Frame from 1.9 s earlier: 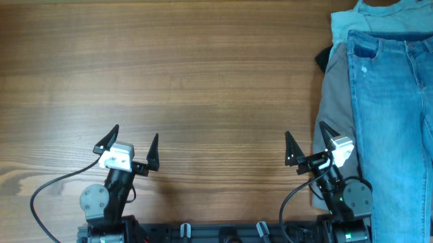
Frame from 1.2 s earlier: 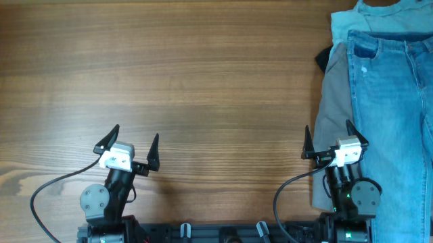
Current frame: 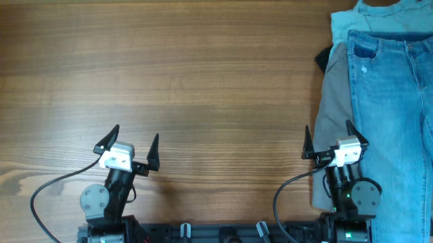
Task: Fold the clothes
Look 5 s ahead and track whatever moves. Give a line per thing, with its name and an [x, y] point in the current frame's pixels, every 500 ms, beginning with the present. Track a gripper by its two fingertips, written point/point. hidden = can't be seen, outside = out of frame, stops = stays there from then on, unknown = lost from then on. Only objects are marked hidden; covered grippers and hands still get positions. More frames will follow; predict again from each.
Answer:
robot's left gripper: [120, 126]/[156, 134] [119, 125]/[155, 133] [108, 109]/[143, 108] [117, 84]/[148, 76] [118, 81]/[148, 73] [119, 84]/[149, 76] stops
robot's right gripper: [307, 127]/[345, 121] [307, 126]/[345, 120] [301, 109]/[334, 104] [296, 78]/[322, 91] [338, 65]/[358, 80] [348, 84]/[353, 87] [355, 78]/[364, 83] [343, 79]/[355, 83] [350, 67]/[362, 73] [350, 77]/[358, 81] [360, 81]/[362, 82]

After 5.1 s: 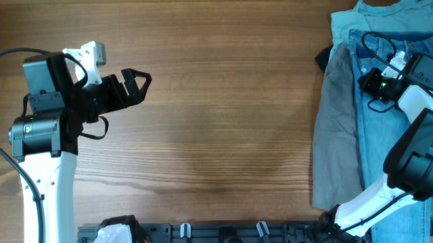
blue jeans: [396, 133] [396, 133] [389, 134] [325, 143] [260, 153] [260, 153] [260, 153] [243, 145] [159, 141] [137, 140] [135, 140]
robot's left gripper: [119, 86]/[149, 78] [119, 86]/[149, 78] [119, 86]/[149, 78] [79, 70]/[111, 57] [46, 72]/[84, 54] [158, 52]/[180, 55] [174, 63]/[189, 68] [159, 63]/[159, 63] [36, 89]/[36, 89] outside/[5, 90] [94, 69]/[101, 65]
robot's right gripper: [359, 79]/[362, 81] [355, 83]/[355, 83] [365, 72]/[365, 72] [302, 13]/[302, 13] [197, 73]/[226, 63] [292, 53]/[324, 56] [290, 64]/[320, 70] [290, 66]/[320, 73] [289, 68]/[319, 74] [269, 79]/[295, 85] [258, 84]/[278, 88]

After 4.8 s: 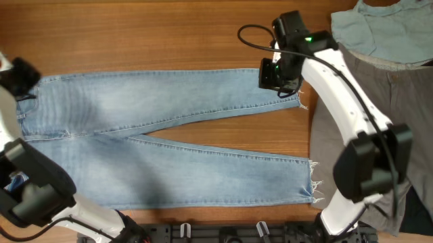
robot's left gripper: [29, 77]/[35, 71] [190, 66]/[191, 67] [221, 72]/[224, 74] [195, 43]/[206, 42] [161, 40]/[184, 40] [95, 59]/[123, 53] [98, 61]/[127, 54] [105, 59]/[133, 53] [159, 67]/[186, 70] [159, 68]/[189, 72] [159, 68]/[189, 72]
robot's right gripper: [259, 84]/[273, 87] [289, 58]/[313, 68] [296, 64]/[322, 75] [296, 75]/[324, 86] [296, 125]/[314, 132] [288, 157]/[300, 163] [280, 166]/[303, 176] [280, 150]/[297, 158] [278, 121]/[294, 127] [296, 146]/[315, 155] [283, 174]/[295, 183]

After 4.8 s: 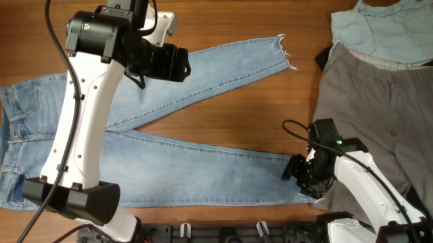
blue jeans: [134, 134] [133, 132] [133, 130] [132, 128] [132, 128] [130, 127] [128, 124] stops
robot's left gripper: [159, 68]/[189, 72] [158, 68]/[190, 72] [157, 67]/[191, 72] [155, 65]/[191, 69] [155, 64]/[191, 69] [155, 62]/[191, 67] [155, 62]/[191, 67] [153, 70]/[188, 74] [85, 93]/[119, 79] [49, 99]/[83, 79] [47, 100]/[83, 79]
robot's right gripper: [283, 178]/[300, 190] [280, 164]/[285, 168] [282, 125]/[294, 131] [292, 172]/[306, 181] [298, 172]/[303, 177] [306, 160]/[307, 160] [292, 122]/[292, 122] [281, 109]/[290, 113] [289, 107]/[297, 108] [281, 115]/[291, 116] [278, 112]/[291, 112]

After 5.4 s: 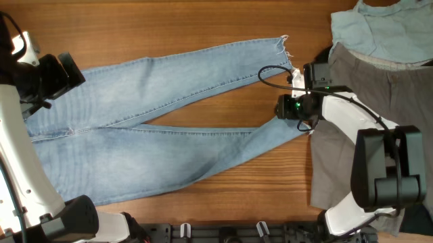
blue jeans: [130, 123] [130, 123] [130, 123] [130, 123] [130, 123] [130, 123] [130, 123] [130, 123] [134, 120] [141, 113] [141, 113]
robot's left gripper: [46, 100]/[83, 78] [46, 100]/[83, 78] [46, 100]/[83, 78] [46, 100]/[83, 78] [31, 113]/[67, 85] [12, 165]/[12, 165] [2, 207]/[1, 189] [9, 210]/[9, 188] [12, 198]/[12, 198] [35, 138]/[39, 130] [43, 129]/[44, 128]
robot's right gripper: [276, 111]/[289, 113] [279, 117]/[294, 120] [279, 115]/[291, 118] [284, 115]/[284, 115] [292, 113]/[292, 113] stops

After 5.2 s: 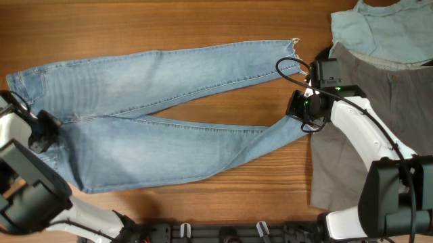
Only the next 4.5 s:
blue jeans: [141, 113] [141, 113] [141, 113] [141, 113] [141, 113] [138, 109] [138, 95] [142, 83] [138, 81] [138, 83]
robot's left gripper: [56, 134]/[57, 134] [55, 139]/[65, 126] [59, 136]/[61, 133] [39, 139]/[50, 126] [52, 137]/[59, 129] [47, 127]/[47, 127] outside outside outside outside
robot's right gripper: [292, 112]/[293, 112] [292, 112]/[293, 113] [292, 112]/[293, 113] [292, 112]/[293, 113] [292, 112]/[293, 113] [293, 112]/[294, 112] [320, 41]/[320, 42] [310, 55]/[310, 56] [302, 44]/[303, 44] [303, 39]/[304, 39]

